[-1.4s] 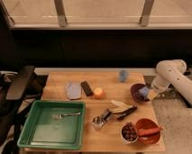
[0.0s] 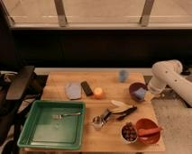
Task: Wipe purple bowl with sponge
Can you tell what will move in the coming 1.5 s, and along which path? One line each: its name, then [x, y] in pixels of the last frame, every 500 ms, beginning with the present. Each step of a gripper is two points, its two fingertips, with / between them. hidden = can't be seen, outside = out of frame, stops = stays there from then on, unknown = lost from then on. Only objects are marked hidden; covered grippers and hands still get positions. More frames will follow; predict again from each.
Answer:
blue sponge: [141, 93] [143, 89] [138, 89] [140, 92]
robot's right gripper: [149, 97]/[149, 96] [151, 93]/[151, 92] [145, 92]/[146, 91] [147, 96]/[147, 95]

